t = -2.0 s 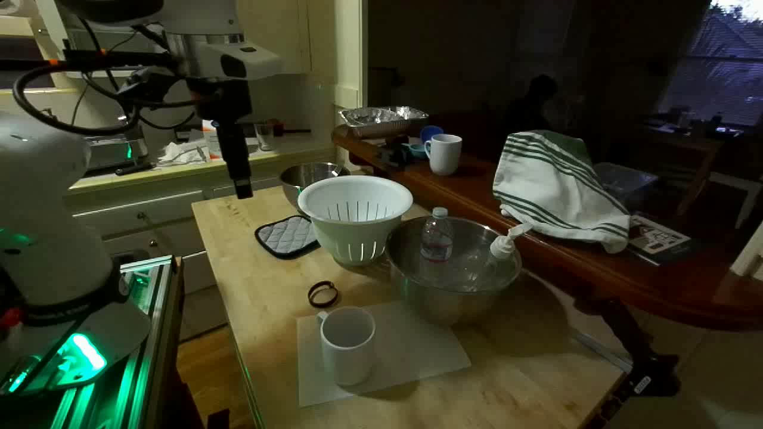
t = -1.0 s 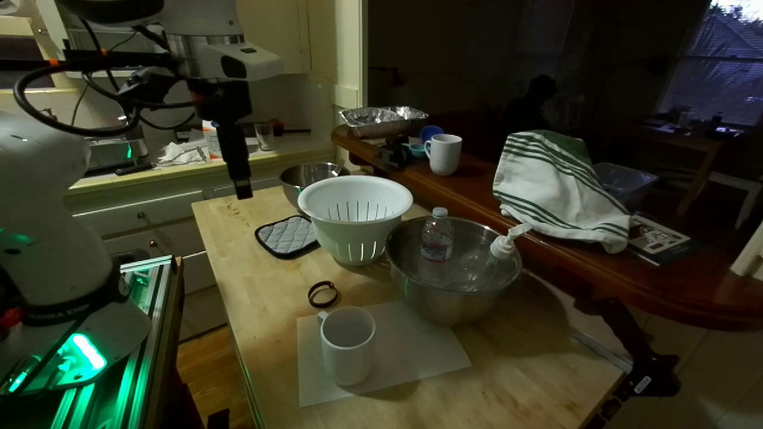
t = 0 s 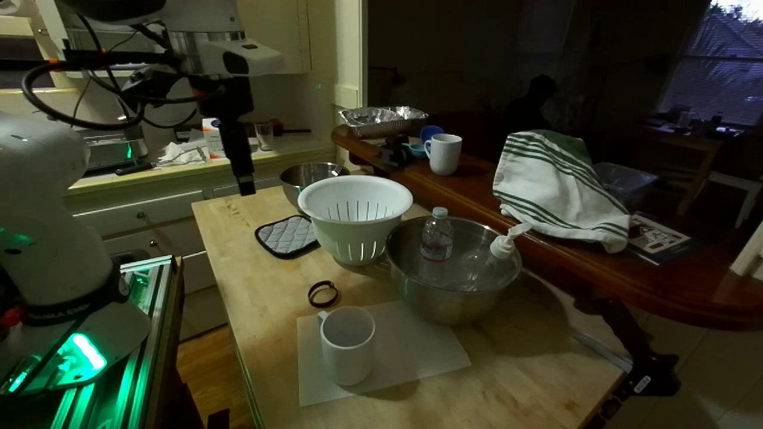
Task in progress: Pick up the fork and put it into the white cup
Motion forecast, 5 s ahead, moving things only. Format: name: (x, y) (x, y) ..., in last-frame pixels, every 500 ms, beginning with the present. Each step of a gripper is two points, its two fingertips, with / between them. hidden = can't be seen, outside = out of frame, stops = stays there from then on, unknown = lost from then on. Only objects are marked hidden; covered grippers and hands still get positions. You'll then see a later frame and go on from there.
silver fork: (324, 181) (324, 181) (324, 181) (324, 181) (324, 181) (324, 181) (324, 181) (324, 181) (324, 181) (322, 176) (316, 162)
gripper: (250, 195)/(243, 174) (283, 160)/(265, 155) (315, 139)/(295, 136) (331, 134)/(311, 131) (333, 155)/(313, 147) (328, 160)/(308, 151) (329, 175)/(310, 164) (333, 186)/(315, 175) (330, 186)/(320, 180) (324, 181)/(322, 180) (320, 158)/(318, 158)

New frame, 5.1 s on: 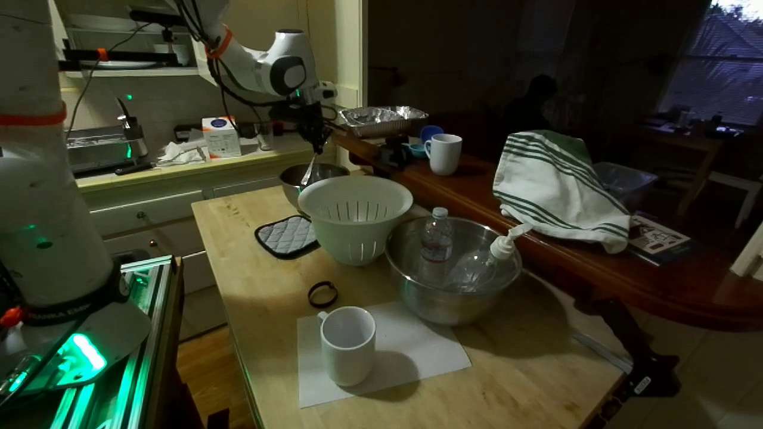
silver fork: (315, 160) (332, 107) (340, 83) (387, 41) (422, 17) (442, 29) (457, 57) (460, 69) (459, 74) (462, 85) (460, 99)
gripper: (321, 152)/(319, 152) (339, 98)/(337, 98) (346, 78)/(344, 78) (393, 30)/(390, 30) outside (454, 14)/(452, 15) (469, 55)/(467, 55) (468, 70)/(466, 70) (460, 80)/(458, 80) (468, 81)/(466, 82) (465, 94)/(463, 94)

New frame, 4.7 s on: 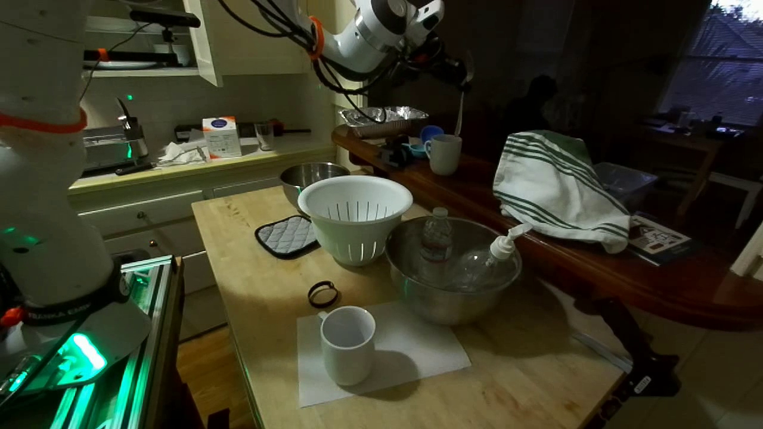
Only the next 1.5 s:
silver fork: (464, 94) (456, 104) (451, 118) (453, 127)
gripper: (469, 90)/(466, 90) (460, 98)/(459, 98) (456, 118)/(454, 117) (458, 130)/(457, 129)

